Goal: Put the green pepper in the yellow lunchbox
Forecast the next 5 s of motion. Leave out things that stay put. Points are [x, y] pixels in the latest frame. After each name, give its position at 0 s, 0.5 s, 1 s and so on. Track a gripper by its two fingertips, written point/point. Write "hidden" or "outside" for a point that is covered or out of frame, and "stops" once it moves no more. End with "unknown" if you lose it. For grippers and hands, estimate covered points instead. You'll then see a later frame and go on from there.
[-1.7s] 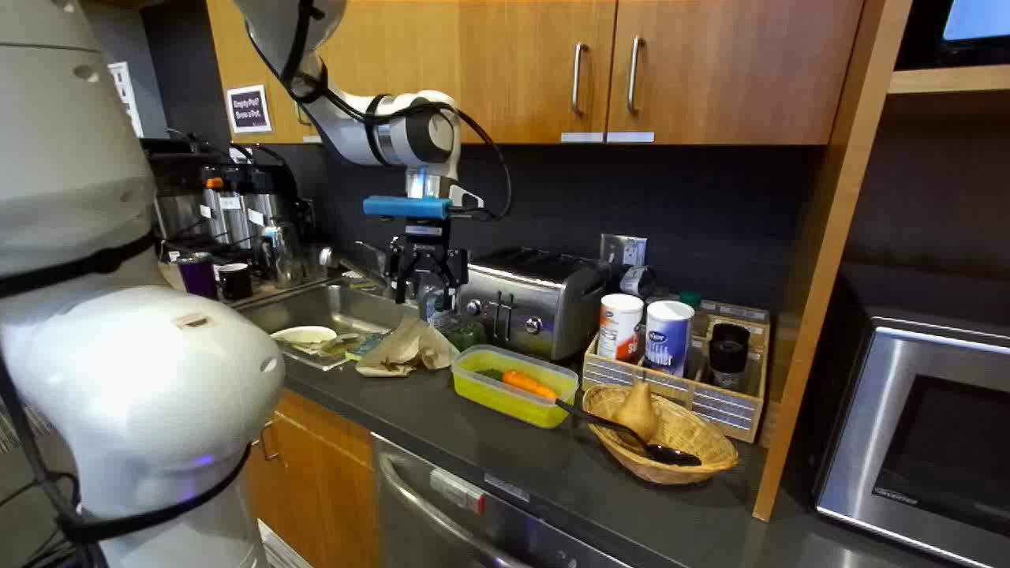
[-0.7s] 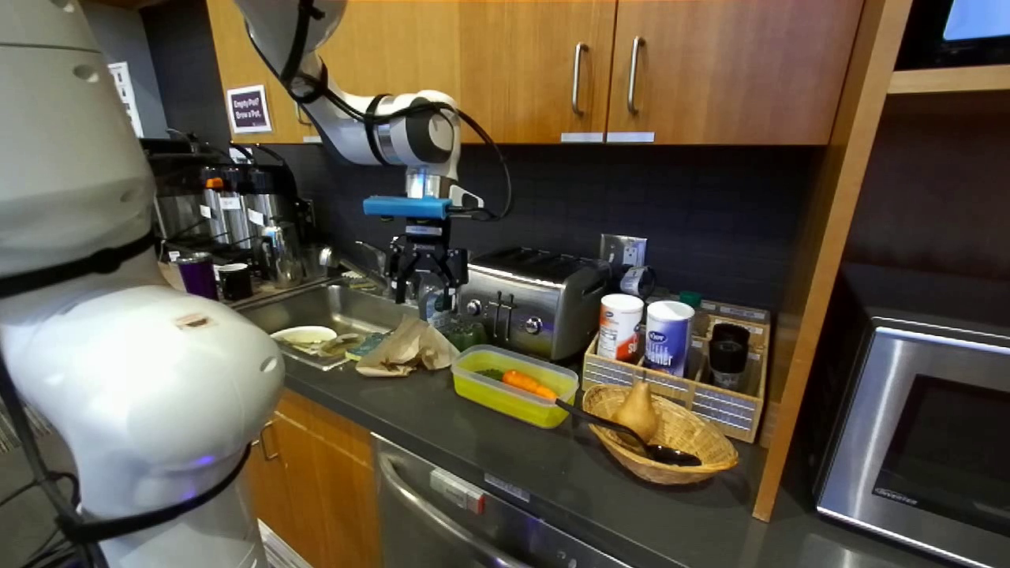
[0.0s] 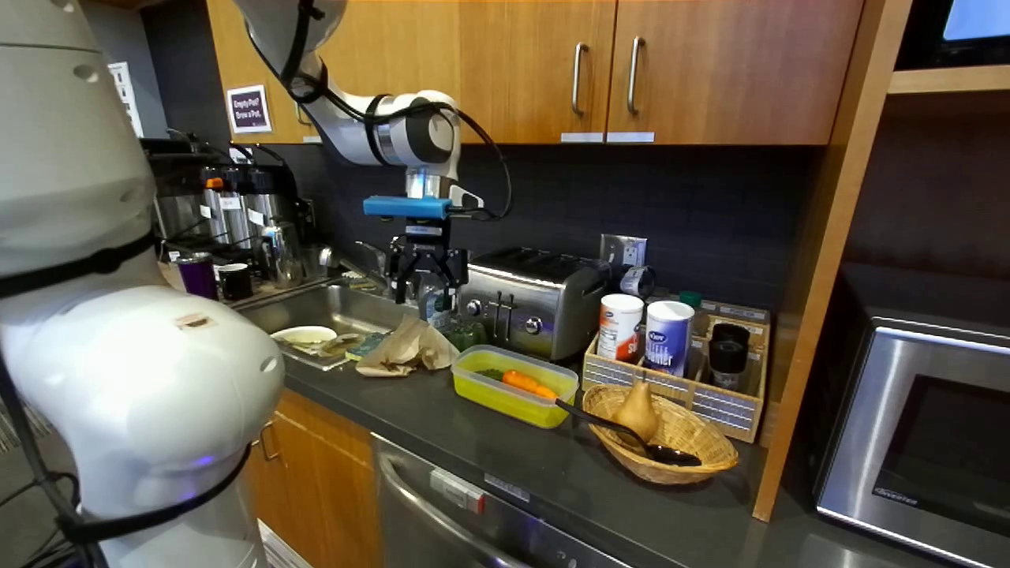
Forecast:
gripper: [446, 309]/[403, 303] [455, 310]/[413, 304] [467, 316]/[424, 312] [476, 312]/[435, 310] [481, 310]/[443, 306] [481, 318]/[444, 312] [479, 327]/[444, 318] [478, 327]/[443, 319] [478, 328]/[443, 319] [478, 334]/[443, 325] [479, 340]/[443, 332]

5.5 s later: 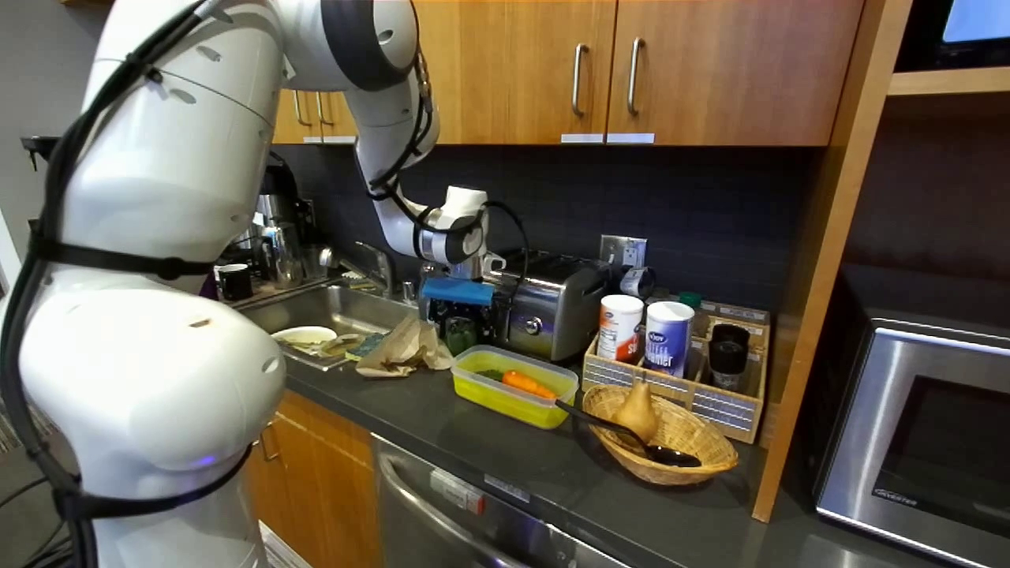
green pepper: [461, 336] [462, 335] [462, 334] [462, 333] [462, 330] [462, 328] [462, 328] [462, 328] [458, 327] [449, 323] [440, 319]
gripper: [481, 341]/[445, 336] [482, 339]/[449, 335] [482, 339]/[449, 335] [480, 338]/[448, 333] [481, 334]/[449, 329] [481, 330]/[449, 326] [481, 331]/[449, 326] [481, 331]/[448, 327] [479, 331]/[447, 326] [465, 324]/[432, 319] [458, 319]/[425, 313]

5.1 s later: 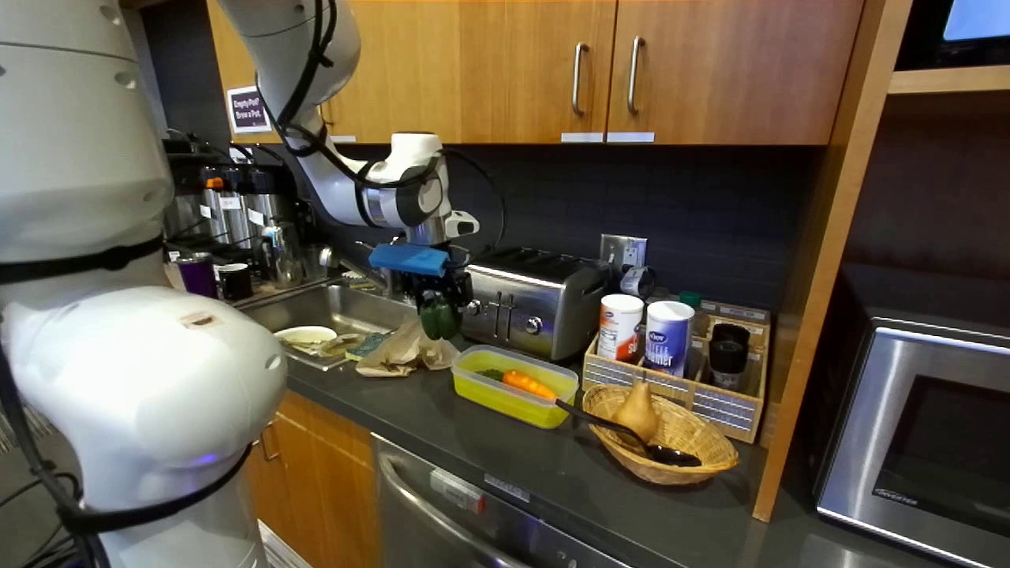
green pepper: [439, 319] [443, 326] [448, 333] [434, 344] [428, 349] [429, 349] [432, 345] [439, 326] [438, 324] [444, 329] [449, 337]
yellow lunchbox: [514, 387] [514, 387] [514, 387] [510, 375] [480, 387] [454, 400] [449, 403] [458, 404] stops
orange carrot: [526, 383] [526, 383] [526, 383] [521, 370] [486, 384] [456, 399] [451, 401] [461, 405] stops
gripper: [458, 320]/[425, 313] [463, 330]/[431, 320] [466, 338]/[435, 325] [453, 347]/[422, 336] [446, 350]/[413, 342] [448, 352]/[414, 344] [451, 347]/[417, 339] [457, 327]/[424, 320] [457, 325]/[423, 318] [463, 331]/[430, 321] [467, 340]/[435, 329]

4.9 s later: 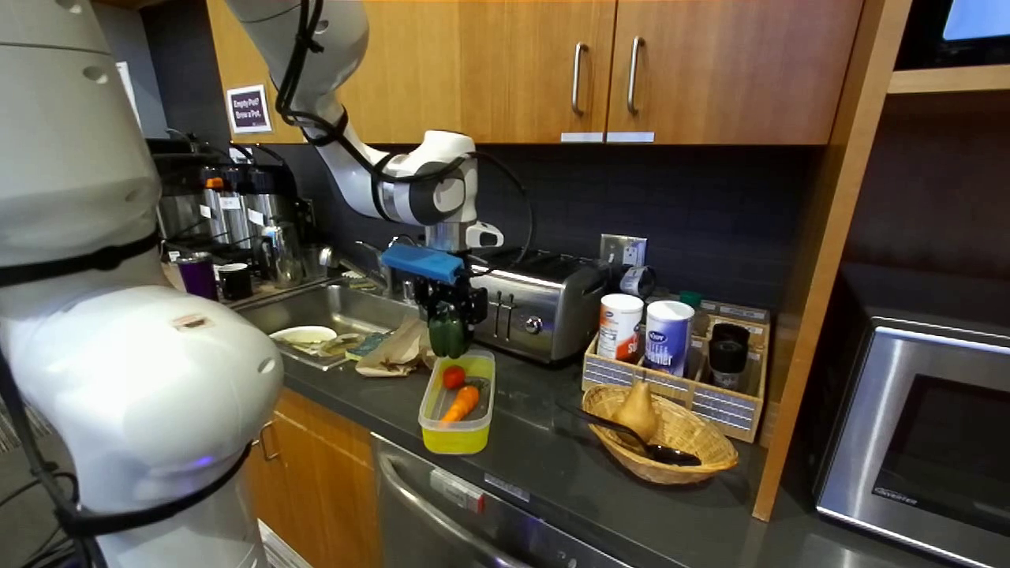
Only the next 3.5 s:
green pepper: [448, 336] [452, 338] [461, 350] [464, 359] [462, 364] [462, 365] [458, 372] [458, 372]
gripper: [467, 339]/[435, 327] [470, 341]/[437, 330] [479, 355]/[447, 342] [482, 362]/[450, 348] [486, 359]/[450, 345] [485, 358]/[448, 344] [477, 341]/[439, 331] [473, 333]/[435, 323]

